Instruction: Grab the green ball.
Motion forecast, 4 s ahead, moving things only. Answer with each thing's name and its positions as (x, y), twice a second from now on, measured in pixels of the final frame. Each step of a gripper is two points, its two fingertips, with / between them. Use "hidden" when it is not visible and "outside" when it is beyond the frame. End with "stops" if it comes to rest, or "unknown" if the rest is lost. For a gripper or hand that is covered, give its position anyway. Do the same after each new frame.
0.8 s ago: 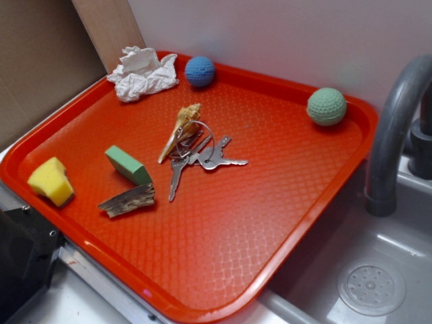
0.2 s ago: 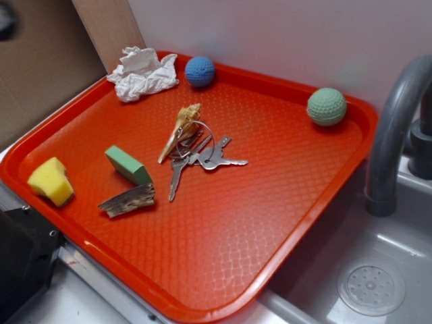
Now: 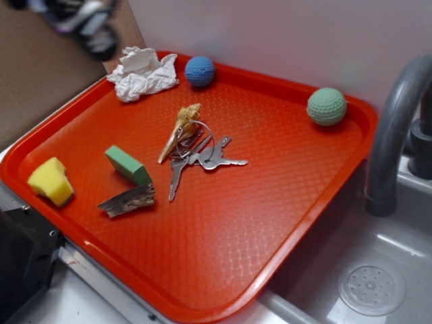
robot's right gripper: (94, 32)/(121, 46) (233, 67)/(263, 85) (256, 62)/(288, 80) (260, 72)/(293, 93) (293, 102)/(321, 123) (318, 113)/(333, 123) (315, 106)/(338, 121) (299, 85)/(331, 104) (323, 115)/(350, 136)

